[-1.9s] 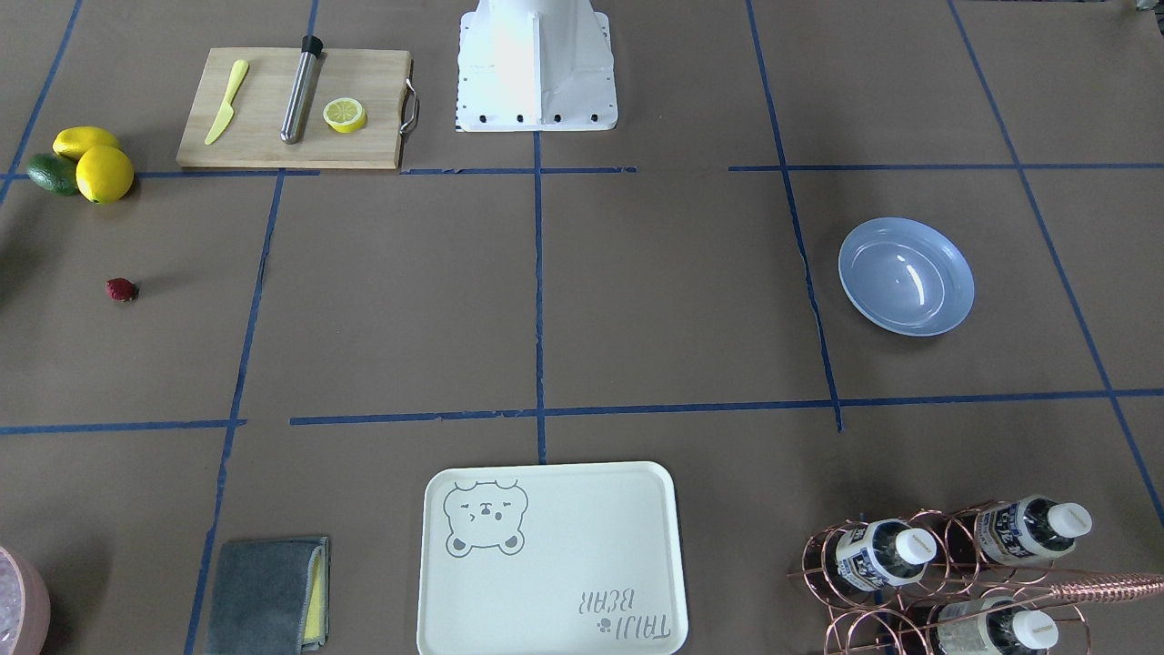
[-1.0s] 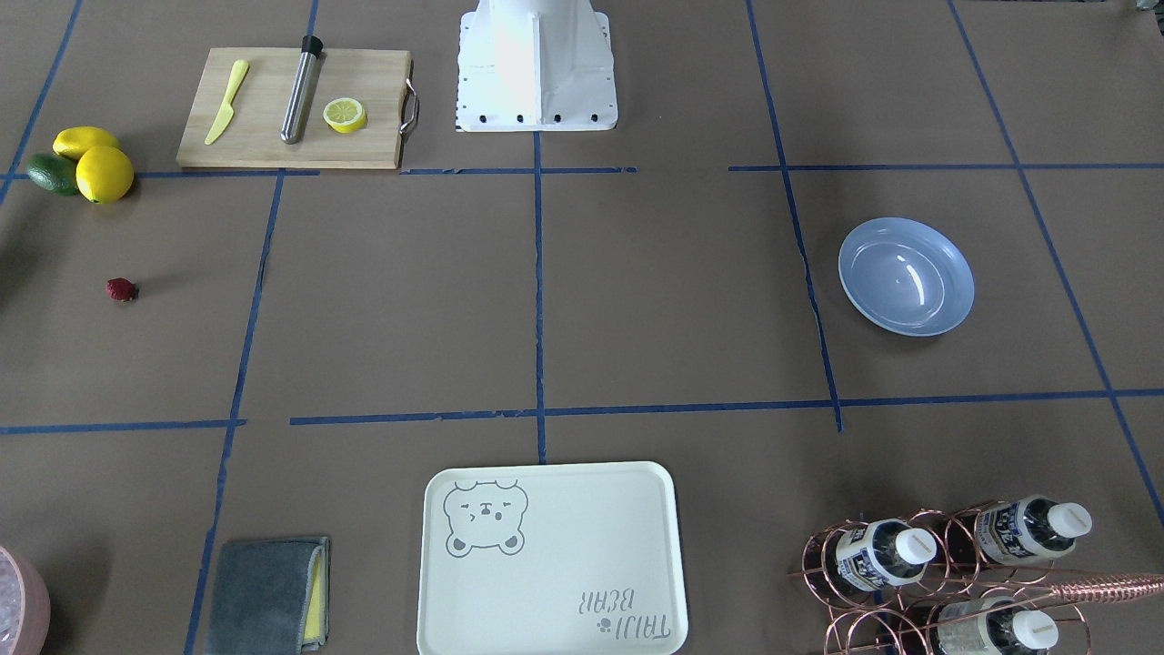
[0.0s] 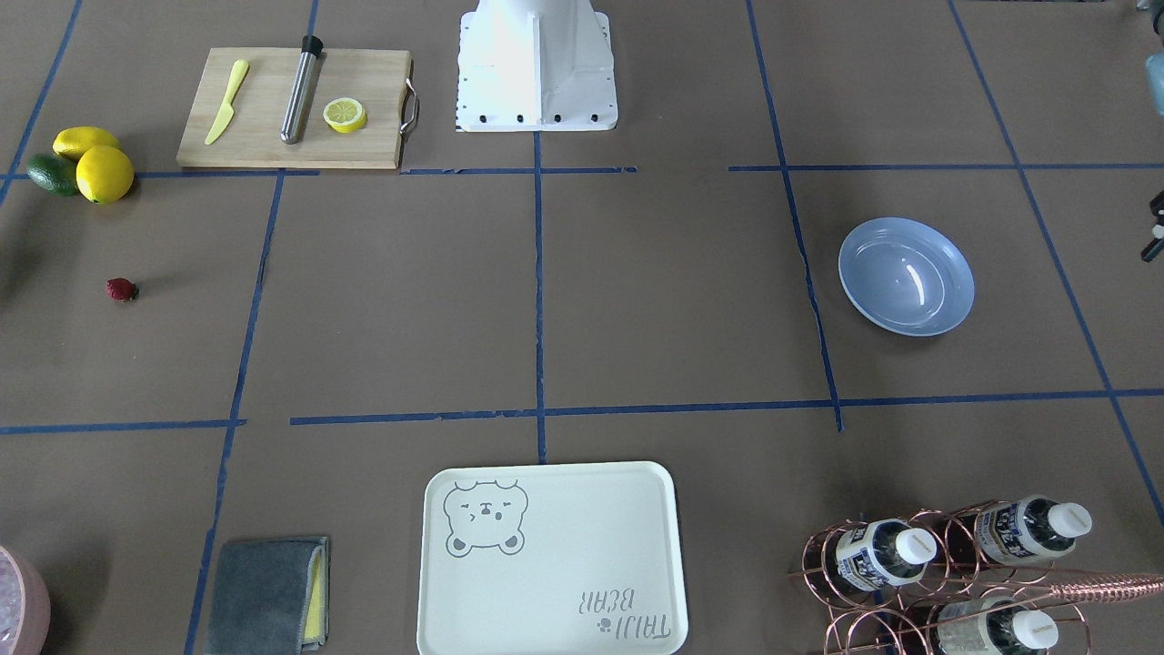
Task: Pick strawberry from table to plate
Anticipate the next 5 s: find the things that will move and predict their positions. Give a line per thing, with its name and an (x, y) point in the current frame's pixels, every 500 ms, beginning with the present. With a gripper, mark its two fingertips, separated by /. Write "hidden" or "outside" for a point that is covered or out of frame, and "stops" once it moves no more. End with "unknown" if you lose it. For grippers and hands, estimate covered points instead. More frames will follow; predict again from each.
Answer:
light blue plate: (906, 277) (906, 277) (906, 277) (906, 277) (861, 272) (784, 263) (605, 274) (544, 278) stops
robot's left gripper: outside/(1146, 262) (1086, 283)/(1026, 256) (1008, 282)/(978, 273) (965, 279)/(941, 273) (927, 273)/(925, 273) (829, 280)/(827, 279) (645, 293)/(643, 293) (605, 287)/(602, 287) (619, 289)/(591, 280) (754, 299)/(691, 273) (1157, 330)/(1069, 299)

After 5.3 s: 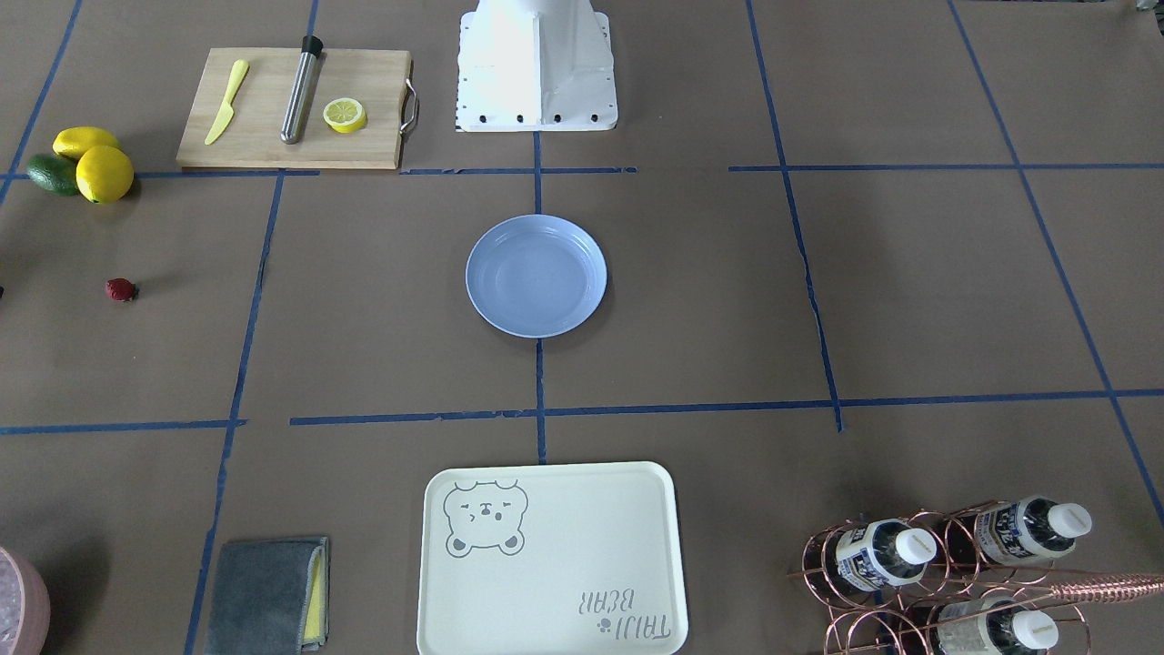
red strawberry: (122, 289) (122, 289) (122, 289) (122, 289) (125, 289) (262, 285) (399, 282) (518, 277) (530, 271) stops
robot's right gripper: outside (63, 289)/outside (127, 274)/(61, 292) (148, 281)/(98, 294) (140, 292)/(116, 299) (227, 319)/(203, 326) (435, 312)/(412, 318) (533, 285)/(511, 289) (546, 279)/(525, 282) (546, 281)/(525, 284) (555, 278)/(516, 284)

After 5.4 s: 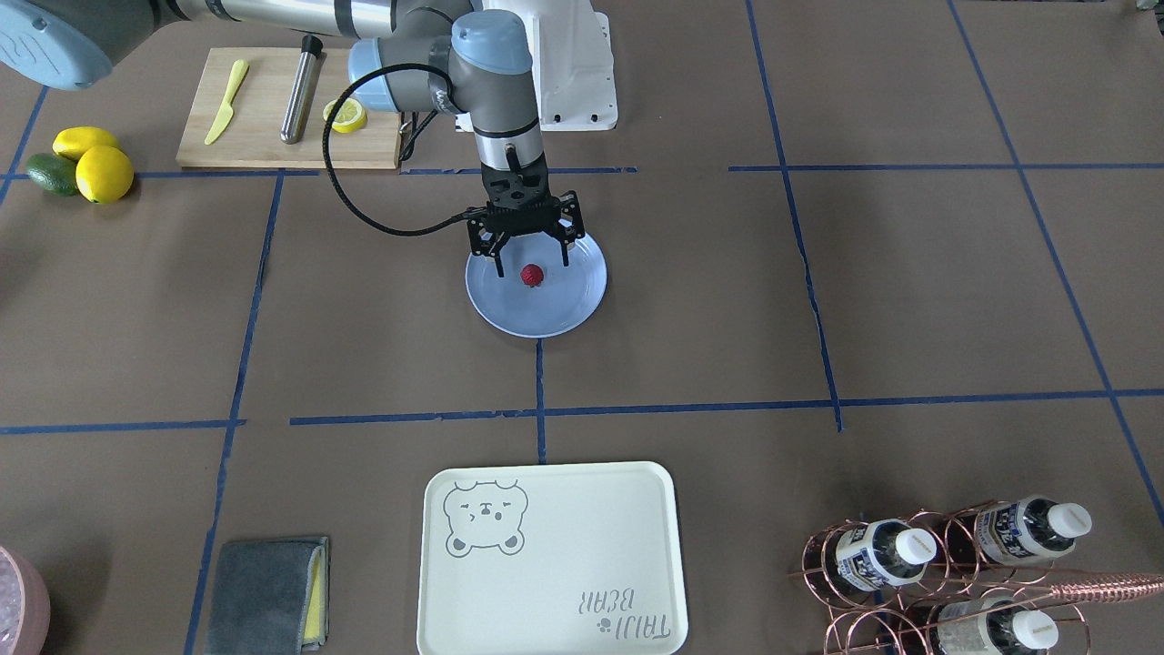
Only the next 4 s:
robot's right gripper: (550, 279)/(484, 290) (357, 354)/(277, 371) (12, 357)/outside outside outside outside outside outside outside

